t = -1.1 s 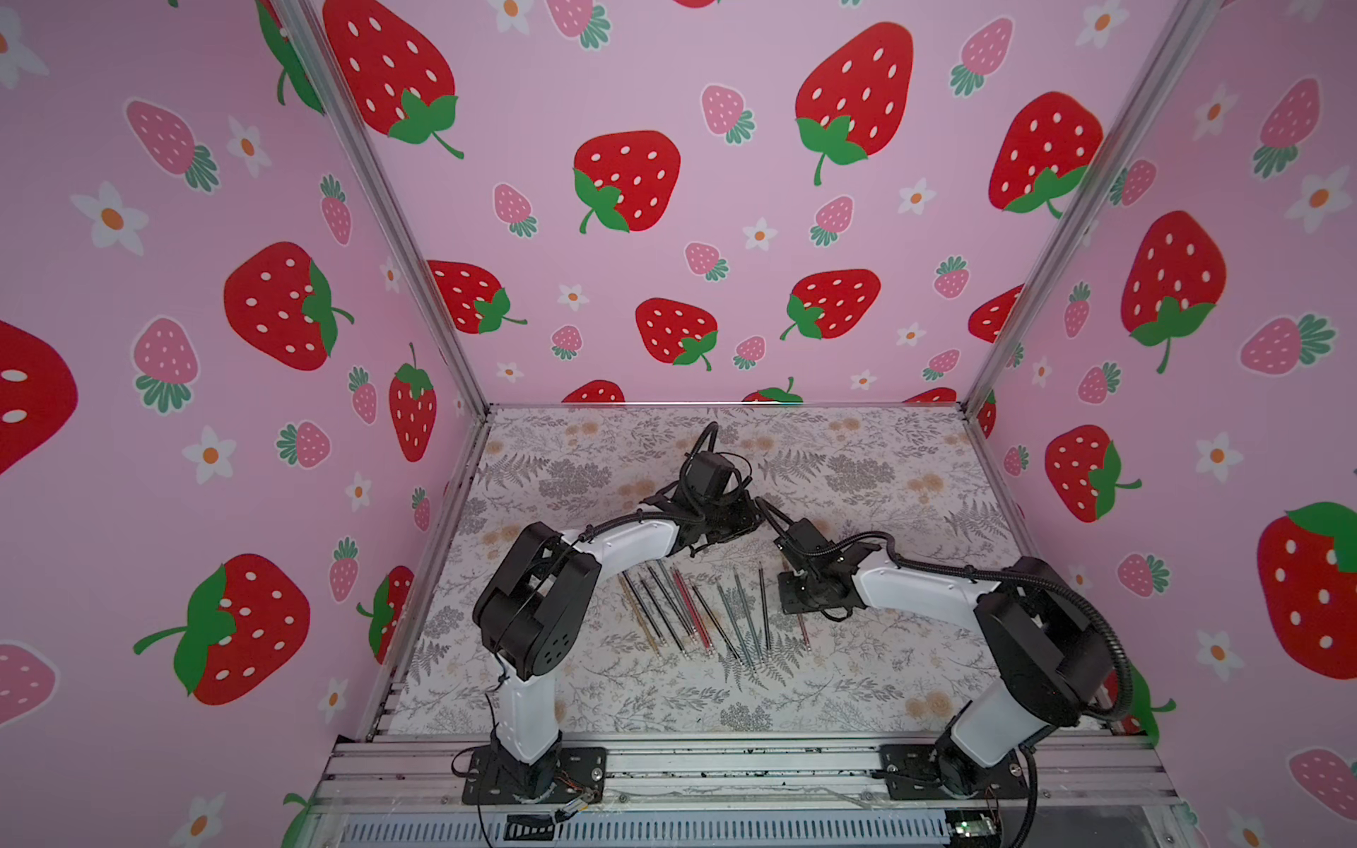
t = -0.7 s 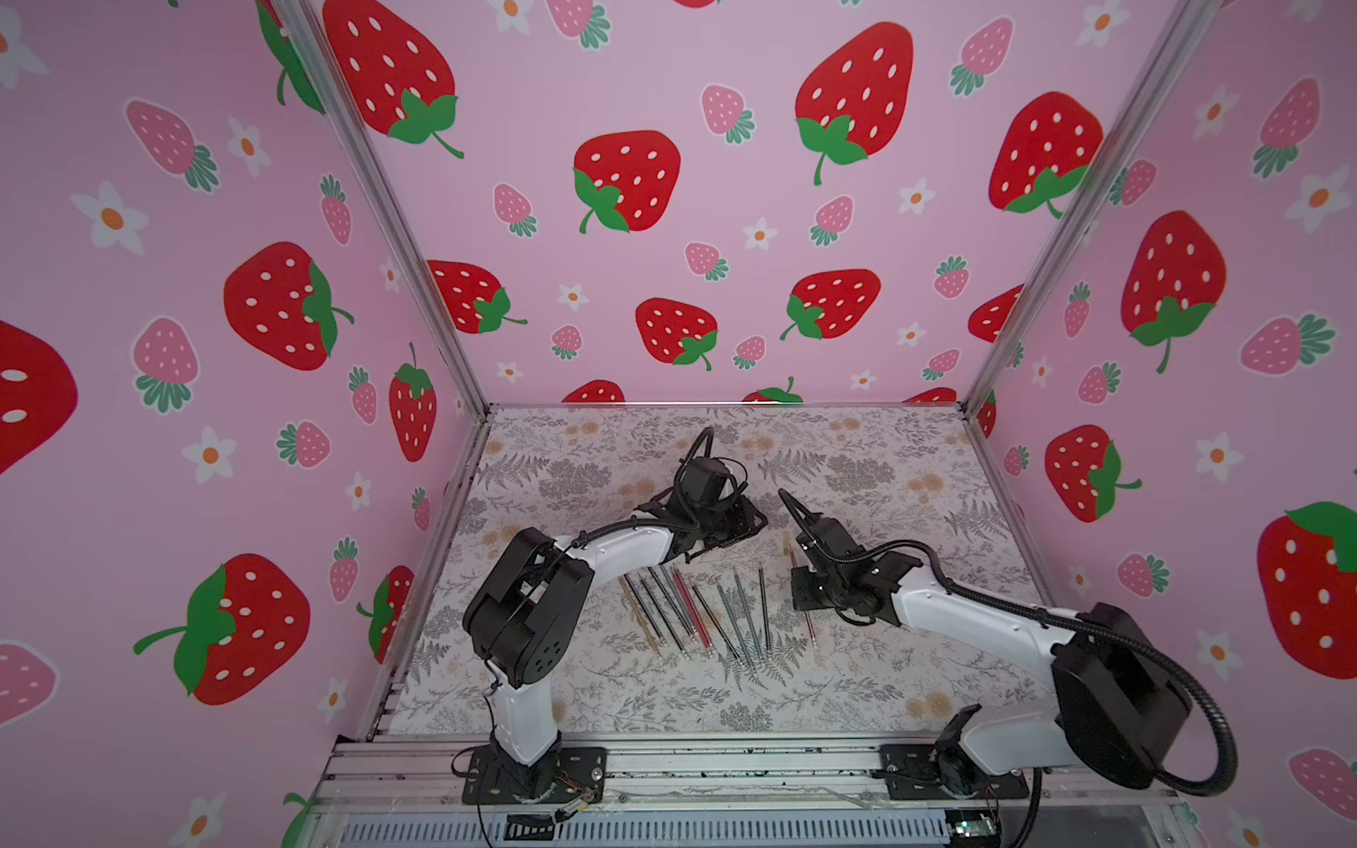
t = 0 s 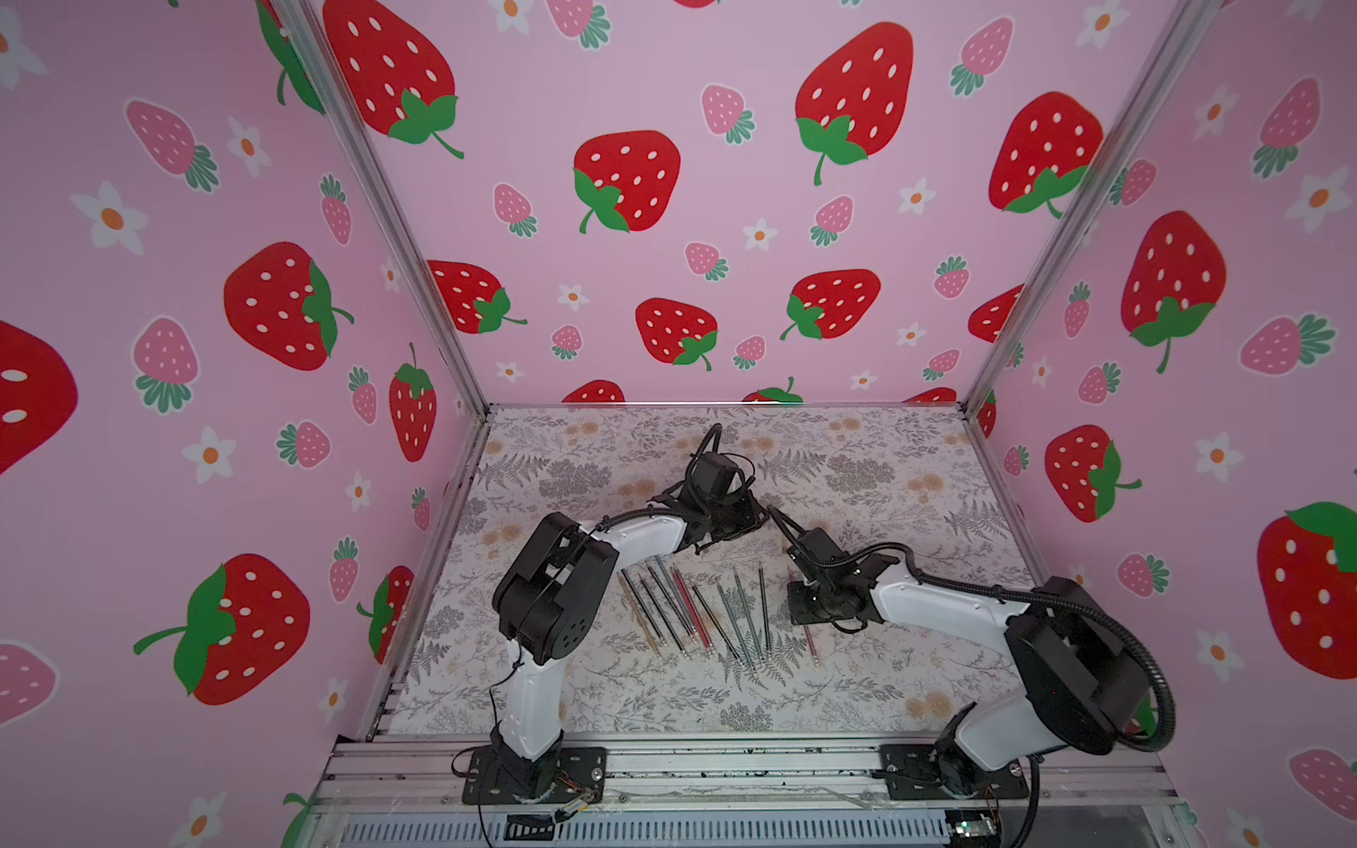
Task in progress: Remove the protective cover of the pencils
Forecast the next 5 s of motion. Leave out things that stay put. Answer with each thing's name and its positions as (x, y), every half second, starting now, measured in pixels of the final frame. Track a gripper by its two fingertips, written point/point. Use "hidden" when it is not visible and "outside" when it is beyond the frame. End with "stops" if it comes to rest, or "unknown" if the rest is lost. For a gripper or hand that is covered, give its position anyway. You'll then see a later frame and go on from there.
red pencil: (806, 611) (800, 605) (798, 603) (797, 601) (795, 602) (798, 608) (799, 611) (799, 611) (787, 605) (772, 602) (772, 602)
robot's left gripper: (760, 520)/(770, 515) (772, 507)/(781, 503) (774, 516)/(783, 512) (778, 517)/(786, 514) (775, 528)/(786, 523) (775, 540)/(787, 537) (784, 537)/(794, 536) (779, 535)/(784, 535) (753, 510)/(757, 509) (757, 511)/(762, 510) (747, 497)/(755, 495)
robot's right gripper: (800, 607)/(801, 607) (793, 594)/(793, 594) (790, 593)/(797, 594) (792, 595)/(794, 595) (791, 594)/(792, 594) (797, 606)/(798, 606) (796, 607)/(800, 608) (796, 608)/(800, 608) (783, 600)/(787, 600) (769, 592)/(773, 592) (776, 606)/(790, 606)

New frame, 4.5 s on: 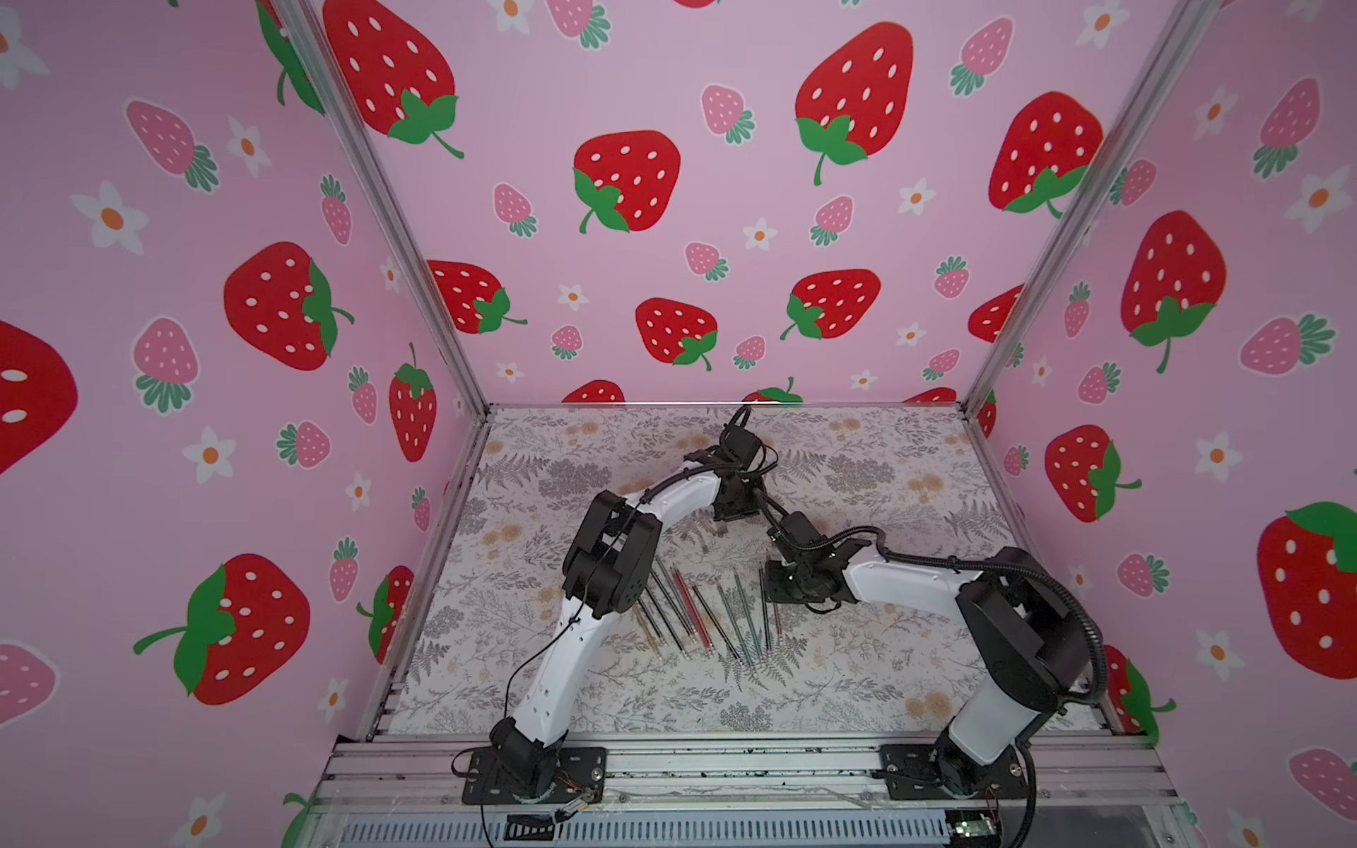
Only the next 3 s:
robot's left gripper: (757, 511)/(762, 510) (745, 495)/(753, 493) (623, 485)/(670, 472) (504, 558)/(557, 537) (501, 546)/(550, 527) (532, 531)/(581, 522) (536, 529)/(585, 523)
robot's right gripper: (769, 592)/(772, 592) (777, 606)/(793, 606) (826, 558)/(882, 563) (858, 519)/(917, 516) (904, 526)/(958, 526) stops

